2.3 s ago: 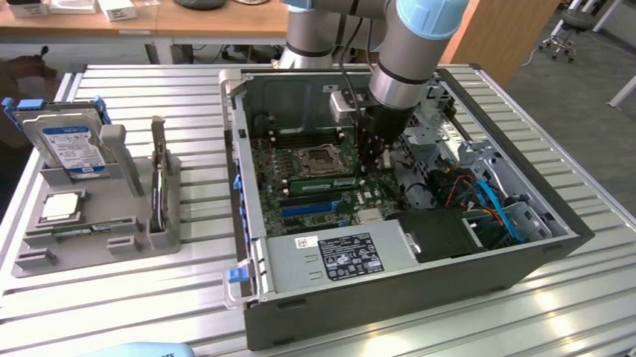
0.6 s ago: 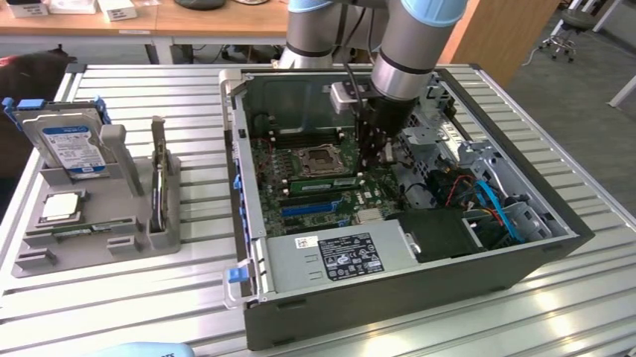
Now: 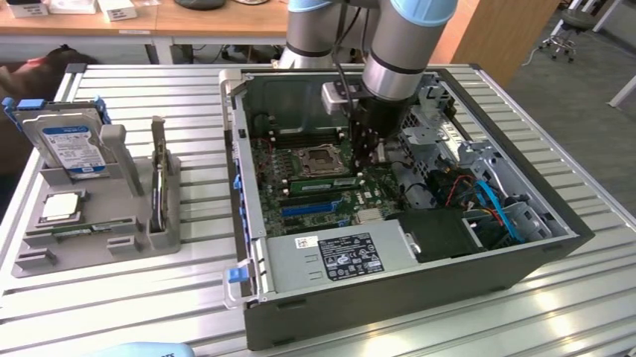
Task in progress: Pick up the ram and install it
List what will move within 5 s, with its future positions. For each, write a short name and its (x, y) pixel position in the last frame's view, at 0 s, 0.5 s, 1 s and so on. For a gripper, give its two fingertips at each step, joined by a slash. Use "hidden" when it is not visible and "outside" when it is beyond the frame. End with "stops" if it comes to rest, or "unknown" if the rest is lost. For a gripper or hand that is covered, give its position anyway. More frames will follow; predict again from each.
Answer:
gripper: (354, 171)/(354, 171) (347, 171)/(348, 171) (341, 171)/(341, 172) (335, 171)/(335, 172) (330, 171)/(330, 171) (325, 171)/(326, 171) (321, 172)/(321, 172) (317, 172)/(317, 172) stops

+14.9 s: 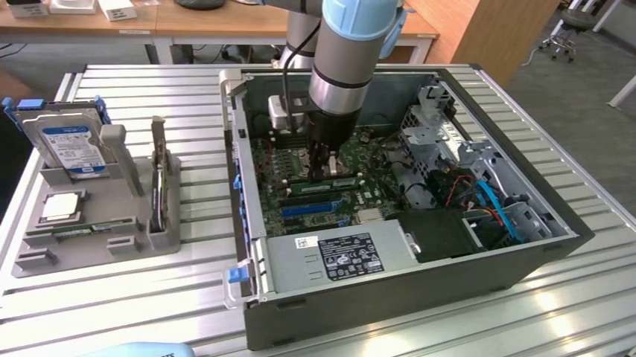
gripper: (314, 182)/(314, 182) (315, 179)/(315, 179) (316, 173)/(316, 174) (316, 170)/(316, 170) (316, 169)/(316, 169) (317, 168)/(317, 168) (318, 167)/(318, 167) (324, 167)/(324, 167) (330, 166)/(330, 166) stops

